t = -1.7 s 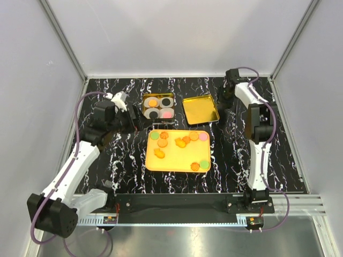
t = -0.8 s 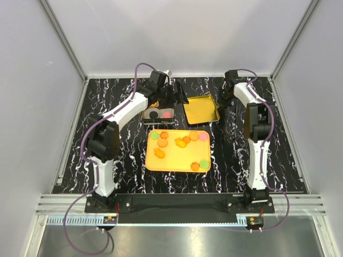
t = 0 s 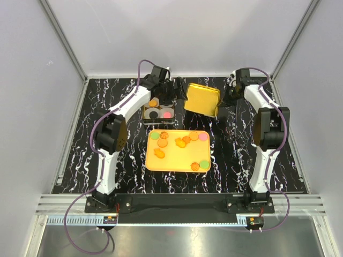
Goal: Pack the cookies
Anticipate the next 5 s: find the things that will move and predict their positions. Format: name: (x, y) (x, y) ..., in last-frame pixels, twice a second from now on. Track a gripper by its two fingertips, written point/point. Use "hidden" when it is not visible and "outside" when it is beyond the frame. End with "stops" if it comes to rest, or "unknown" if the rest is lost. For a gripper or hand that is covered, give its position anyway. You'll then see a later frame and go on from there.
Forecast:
snowman tin lid with gold interior: (202, 100) (196, 98) (191, 98) (182, 100) (178, 101) (177, 101) (173, 99) (173, 97) (176, 81) (162, 92) (156, 97)
robot's left gripper: (172, 103)/(186, 99) (180, 102)/(191, 96) (185, 104)/(186, 103) (176, 107)/(177, 106) (171, 109)/(172, 108) (170, 109)/(171, 108) (166, 108)/(172, 104) (155, 88)/(166, 79) (130, 80)/(142, 70) (128, 103)/(141, 94) (131, 108)/(145, 100)
robot's right gripper: (218, 106)/(218, 106) (214, 104)/(214, 104) (207, 106)/(207, 106) (195, 109)/(207, 107) (177, 119)/(188, 110) (178, 118)/(185, 111) (178, 112)/(179, 111) (178, 109)/(179, 108) (176, 94)/(177, 93) (161, 99)/(162, 99) (160, 100)/(160, 101)

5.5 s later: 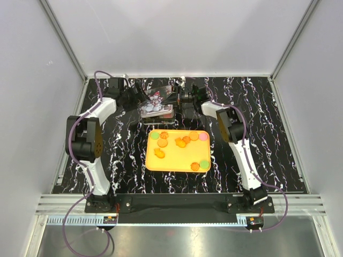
snowman tin lid with gold interior: (156, 102) (156, 102) (157, 104) (159, 107) (160, 110) (161, 111) (160, 110) (159, 110) (158, 107) (159, 104) (160, 103)
robot's left gripper: (137, 107)/(149, 100) (139, 110)/(151, 103) (140, 111)/(152, 104) (140, 112)/(152, 106) (141, 110)/(153, 103) (141, 108)/(154, 101) (141, 107)/(154, 100) (142, 107)/(155, 100) (139, 104)/(152, 97) (137, 99)/(150, 92) (140, 102)/(153, 95)
robot's right gripper: (162, 104)/(162, 105) (162, 105)/(162, 105) (163, 107)/(163, 108) (166, 104)/(167, 107) (171, 106)/(172, 109) (173, 106)/(174, 109) (170, 103)/(171, 106) (167, 105)/(168, 107) (167, 102)/(167, 103) (167, 99)/(167, 100) (169, 98)/(169, 99)

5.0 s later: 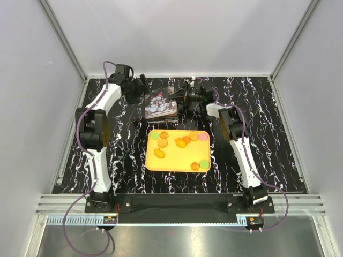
robot's left gripper: (140, 102)/(153, 95) (144, 107)/(157, 100) (146, 106)/(158, 99) (146, 106)/(158, 99) (147, 106)/(159, 99) (147, 105)/(159, 98) (148, 104)/(160, 97) (148, 105)/(160, 98) (147, 107)/(160, 101) (145, 107)/(159, 103) (143, 108)/(158, 104)
robot's right gripper: (169, 98)/(169, 99) (171, 99)/(171, 101) (174, 97)/(174, 102) (177, 98)/(178, 103) (179, 103)/(181, 108) (180, 101)/(183, 108) (177, 105)/(180, 110) (177, 105)/(180, 110) (177, 107)/(179, 110) (174, 107)/(177, 109) (172, 108)/(178, 112)

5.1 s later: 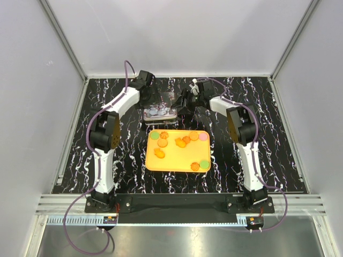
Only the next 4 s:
robot's left gripper: (143, 108)/(158, 104) (143, 108)/(158, 104) (143, 108)/(158, 104) (143, 108)/(158, 103) (138, 101)/(152, 95) (143, 106)/(156, 99) (144, 106)/(157, 99) (132, 92)/(147, 86) (136, 110)/(153, 107)
robot's right gripper: (171, 108)/(178, 113) (172, 114)/(177, 119) (174, 115)/(176, 116) (174, 109)/(180, 114) (174, 96)/(181, 102) (173, 99)/(176, 102) (173, 98)/(177, 102) (182, 85)/(192, 92) (201, 97)/(214, 101)

